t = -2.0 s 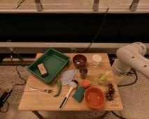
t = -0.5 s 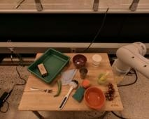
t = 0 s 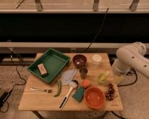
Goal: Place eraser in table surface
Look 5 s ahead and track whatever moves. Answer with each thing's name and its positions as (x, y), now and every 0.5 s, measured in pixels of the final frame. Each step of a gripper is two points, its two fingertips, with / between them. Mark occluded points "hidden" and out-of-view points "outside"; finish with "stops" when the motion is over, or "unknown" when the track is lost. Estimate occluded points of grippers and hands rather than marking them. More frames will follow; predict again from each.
robot's right gripper: (114, 85)/(111, 71) (114, 85)/(110, 71) (103, 83)/(98, 70) (86, 78)/(81, 67) (72, 74)/(66, 64) (65, 73)/(57, 65) (65, 73)/(57, 65) (65, 72)/(57, 64) (56, 68)/(47, 61) (51, 70)/(41, 64) (50, 69)/(39, 66)

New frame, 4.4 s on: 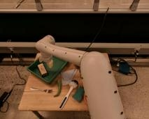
tan and black eraser: (43, 70) (43, 70) (43, 70) (43, 70) (43, 70) (43, 70) (43, 68) (43, 66) (42, 65) (36, 71) (31, 80)
robot's right gripper: (51, 70)/(41, 64) (51, 69)/(40, 65) (49, 70)/(38, 67) (48, 69)/(36, 69) (48, 70)/(36, 71) (48, 71)/(36, 73) (45, 72)/(41, 73) (46, 69)/(43, 69) (44, 66)/(41, 66) (38, 73)/(35, 74) (32, 82)/(28, 83)

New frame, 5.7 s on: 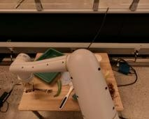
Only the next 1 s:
tan and black eraser: (30, 85) (31, 85) (33, 86)
robot's right gripper: (31, 87)/(27, 88) (33, 87)/(28, 88) (40, 86)/(25, 88)

